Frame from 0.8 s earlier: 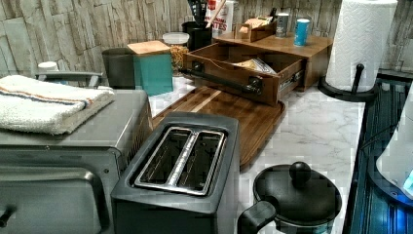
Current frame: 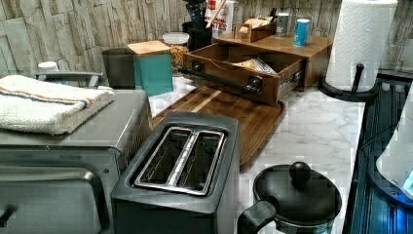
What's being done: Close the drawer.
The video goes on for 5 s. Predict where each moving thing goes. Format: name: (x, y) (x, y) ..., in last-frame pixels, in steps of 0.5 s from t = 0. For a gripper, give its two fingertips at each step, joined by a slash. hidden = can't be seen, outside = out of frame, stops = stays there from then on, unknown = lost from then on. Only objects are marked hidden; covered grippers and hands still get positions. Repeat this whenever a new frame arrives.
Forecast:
wooden drawer with black handle: (243, 71) (243, 71) (243, 71) (243, 71) (243, 71) (243, 71) (245, 70) (253, 65) (261, 60) (267, 57) (267, 57)
black robot gripper: (197, 28)/(201, 28) (184, 45)/(189, 45) (187, 63)/(191, 63) (191, 77)/(195, 77) (196, 88)/(201, 87) (202, 95)/(207, 95) (214, 94)/(217, 94) (220, 85)/(223, 85) (225, 77)/(229, 77) (232, 71)/(236, 71) (232, 72)/(236, 72)

